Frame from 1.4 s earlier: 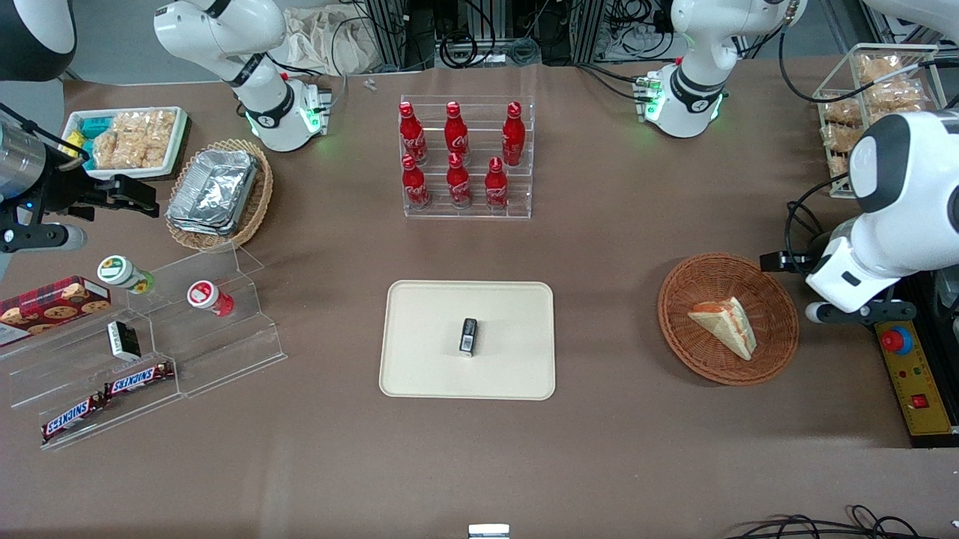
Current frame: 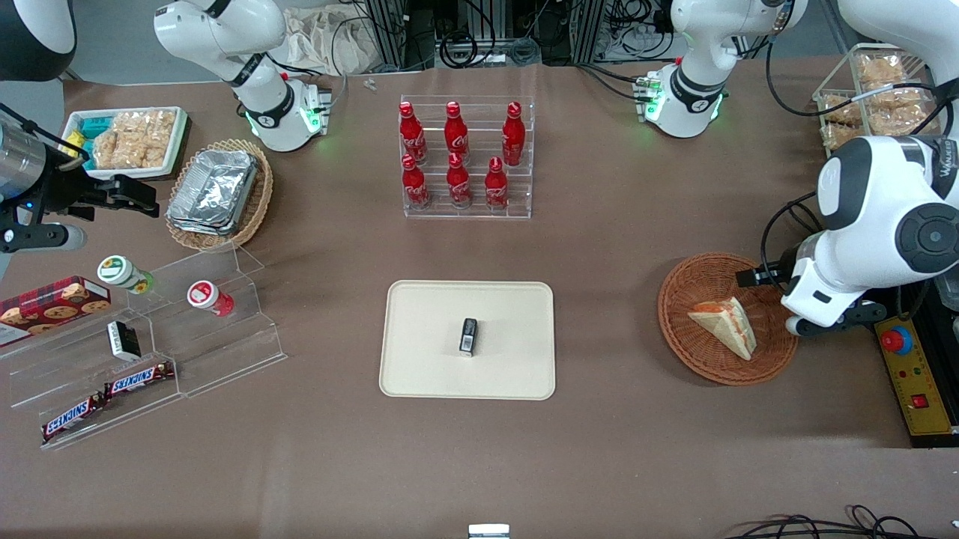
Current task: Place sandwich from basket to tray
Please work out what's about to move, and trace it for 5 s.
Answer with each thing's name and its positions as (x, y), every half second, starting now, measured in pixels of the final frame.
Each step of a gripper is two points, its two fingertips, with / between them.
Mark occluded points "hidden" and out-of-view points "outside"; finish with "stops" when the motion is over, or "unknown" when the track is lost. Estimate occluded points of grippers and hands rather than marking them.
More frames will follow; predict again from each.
triangular sandwich: (725, 325) (725, 325) (725, 325) (725, 325) (725, 325) (725, 325) (727, 319) (732, 305) (736, 291) (711, 283) (649, 284)
gripper: (744, 282)/(793, 271) (736, 297)/(782, 286) (730, 312)/(769, 294) (745, 330)/(771, 301) (737, 333)/(760, 303) (730, 335)/(751, 305) (726, 334)/(744, 308) (729, 328)/(737, 317) (744, 309)/(749, 302) (727, 277)/(734, 270) (642, 254)/(652, 251)

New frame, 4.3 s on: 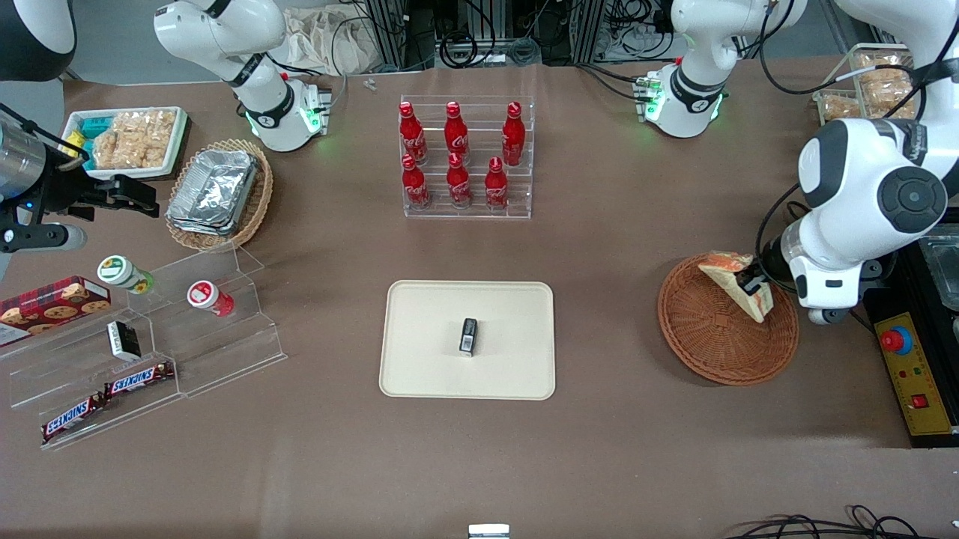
triangular sandwich: (739, 283) (676, 284) (613, 284) (565, 300) (543, 319) (533, 327) stops
gripper: (745, 285)/(752, 278) (683, 265)/(692, 260) (602, 258)/(614, 256) (557, 291)/(567, 291) (540, 313)/(547, 313) (529, 320)/(536, 320) (525, 321)/(539, 321) (516, 320)/(554, 317) (543, 285)/(588, 281) (586, 262)/(636, 261) (655, 239)/(711, 234)

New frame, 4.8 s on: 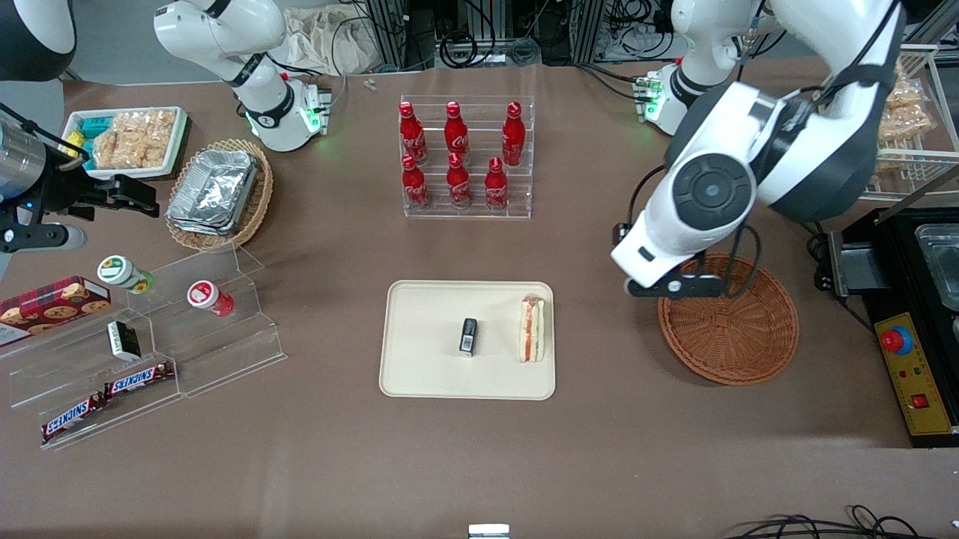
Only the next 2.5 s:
gripper: (631, 243)/(686, 242) (686, 245)/(744, 236) (724, 254)/(780, 241) (748, 259)/(806, 246) (785, 250)/(847, 248) (794, 251)/(855, 249)

